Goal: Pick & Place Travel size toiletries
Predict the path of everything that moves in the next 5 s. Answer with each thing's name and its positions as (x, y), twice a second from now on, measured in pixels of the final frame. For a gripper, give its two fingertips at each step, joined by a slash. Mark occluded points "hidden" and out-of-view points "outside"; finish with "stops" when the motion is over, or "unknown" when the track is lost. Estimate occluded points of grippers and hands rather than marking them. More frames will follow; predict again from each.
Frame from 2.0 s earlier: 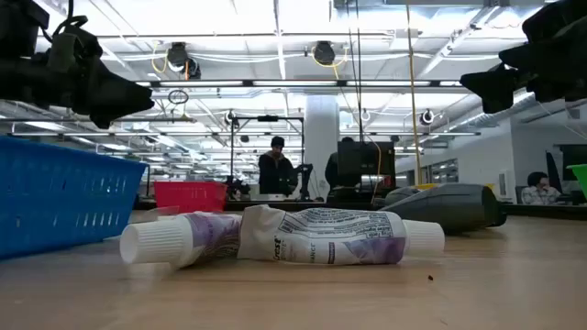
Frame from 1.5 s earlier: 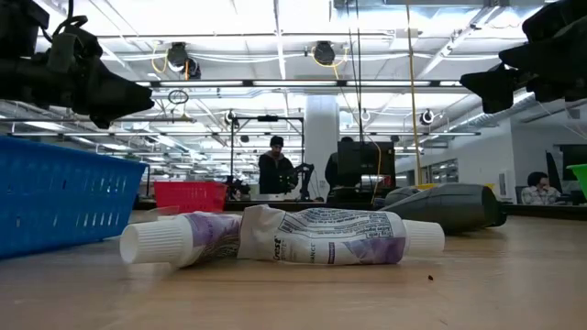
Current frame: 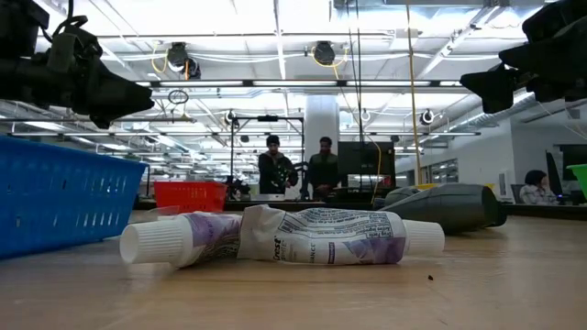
robot's right gripper: (498, 82)/(463, 101) (498, 82)/(463, 101) (498, 82)/(463, 101) (498, 82)/(463, 101) (498, 82)/(463, 101) (498, 82)/(463, 101) (498, 82)/(463, 101) (498, 82)/(463, 101) (495, 51)/(461, 78) (499, 6)/(463, 46) (485, 21)/(457, 56)

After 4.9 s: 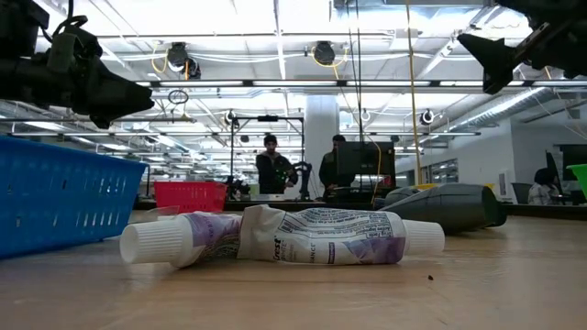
robot's right gripper: (487, 19)/(458, 55) (474, 30)/(453, 61) (468, 45)/(451, 72) (437, 96)/(440, 105) (419, 131)/(426, 134) (423, 177)/(429, 181) (409, 185)/(411, 189) (402, 218)/(400, 212) (410, 225)/(409, 220) (408, 223)/(408, 221) (397, 177)/(398, 178)

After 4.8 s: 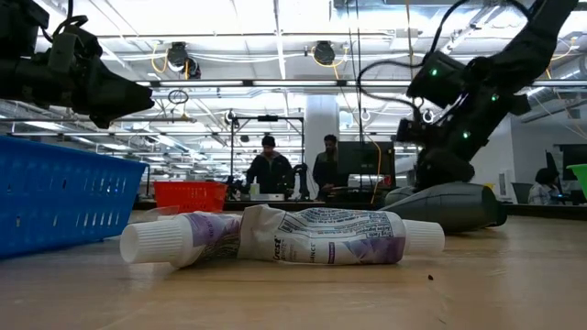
dark gray toiletry tube: hidden hidden (433, 127) (439, 116) (449, 113) (460, 115) (463, 125) (452, 136) (444, 159) (444, 172) (445, 175)
robot's right gripper: (402, 203)/(402, 201) (405, 156)/(406, 157) (421, 131)/(423, 133) (434, 119)/(437, 121) (444, 117)/(447, 119) (459, 119)/(467, 122) (459, 120)/(468, 122) (444, 140)/(453, 143) (435, 161)/(443, 165) (438, 176)/(447, 179) (439, 177)/(447, 180)

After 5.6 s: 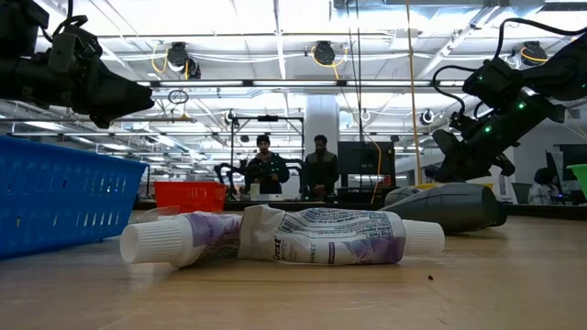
robot's right gripper: (439, 177)/(447, 180) (439, 177)/(447, 180) (439, 177)/(447, 180) (433, 172)/(447, 176) (410, 135)/(419, 141) (403, 84)/(405, 93) (434, 66)/(431, 76) (462, 58)/(447, 72) (456, 87)/(447, 98) (468, 152)/(476, 160) (465, 185)/(476, 189)

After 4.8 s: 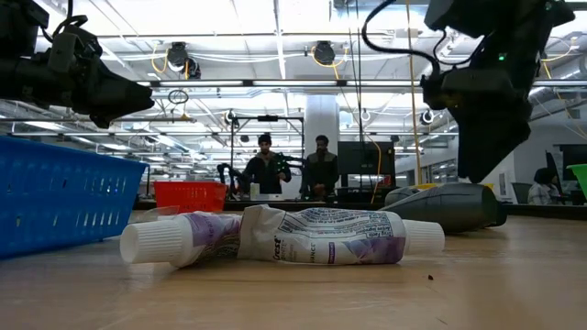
gray tube with black cap: (466, 213) (466, 213) (464, 212) (463, 212) (463, 212) (462, 208) (456, 186) (439, 153) (435, 141) (432, 129) (442, 124)
robot's right gripper: (460, 170)/(470, 177) (462, 200)/(472, 203) (457, 207)/(464, 207) (452, 218)/(459, 216) (457, 221)/(463, 219) (457, 217)/(461, 216) (444, 183)/(448, 182) (432, 156)/(438, 155) (427, 135)/(434, 135) (425, 125)/(430, 128) (438, 121)/(444, 125)

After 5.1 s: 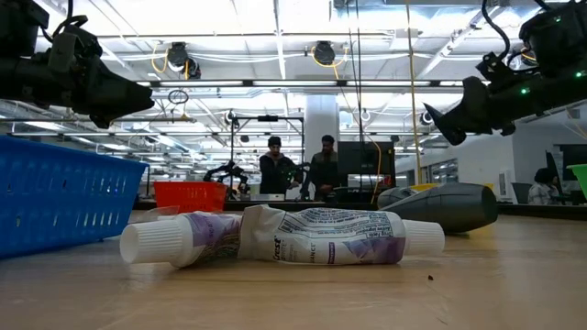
gray tube with black cap: (444, 124) (448, 141) (452, 165) (460, 179) (460, 179) hidden hidden hidden hidden hidden hidden
robot's right gripper: (440, 123)/(446, 126) (441, 143)/(449, 147) (441, 169)/(450, 172) (457, 180)/(468, 181) (457, 180)/(468, 181) (450, 176)/(468, 179) (404, 122)/(412, 134) (394, 88)/(392, 103) (391, 88)/(390, 106) (401, 165)/(417, 171) (415, 211)/(430, 211)

